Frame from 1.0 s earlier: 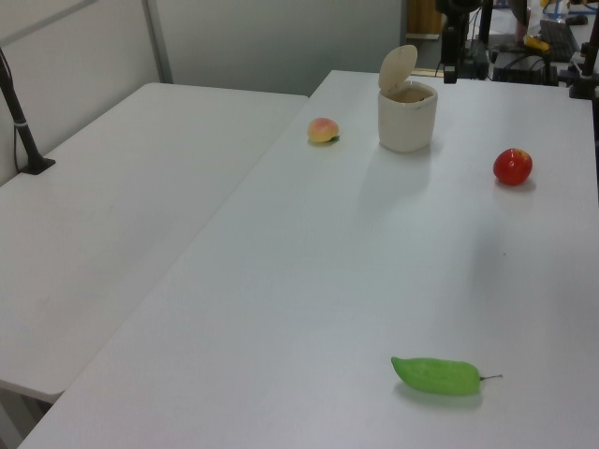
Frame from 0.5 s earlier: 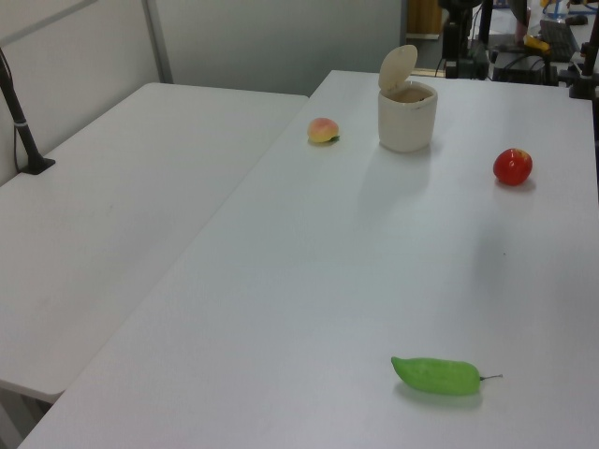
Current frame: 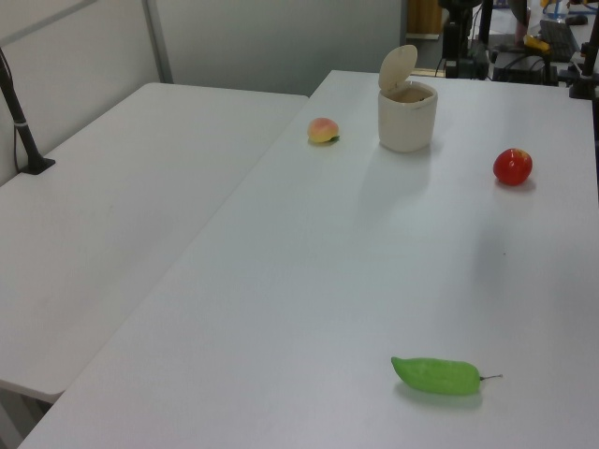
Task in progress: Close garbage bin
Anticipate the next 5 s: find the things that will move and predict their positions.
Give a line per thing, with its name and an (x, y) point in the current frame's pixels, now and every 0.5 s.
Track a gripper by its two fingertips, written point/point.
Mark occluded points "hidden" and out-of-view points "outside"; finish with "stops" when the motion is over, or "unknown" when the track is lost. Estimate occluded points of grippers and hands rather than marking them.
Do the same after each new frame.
white garbage bin lid: (398, 68) (398, 68) (398, 68) (398, 68) (398, 68) (398, 68) (398, 68) (398, 68) (403, 76) (406, 87) (407, 92)
gripper: (461, 58)/(453, 78) (459, 68)/(454, 79) (457, 74)/(457, 74) (457, 54)/(457, 54) (433, 35)/(433, 35) (416, 26)/(416, 26) (401, 36)/(400, 36) (396, 43)/(396, 43) (408, 66)/(407, 66) (418, 83)/(418, 84) (419, 93)/(419, 94)

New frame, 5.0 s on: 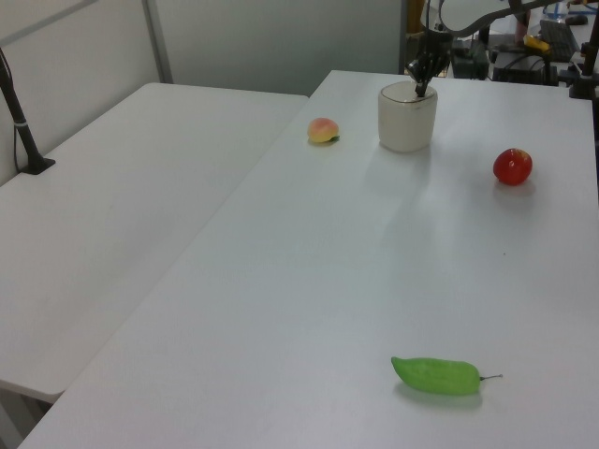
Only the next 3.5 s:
gripper: (419, 93)/(419, 93) (419, 95)/(419, 95) (419, 95)/(419, 95) (419, 95)/(419, 95) (408, 91)/(408, 91) (419, 97)/(419, 97) (449, 83)/(449, 83) (463, 72)/(461, 83)

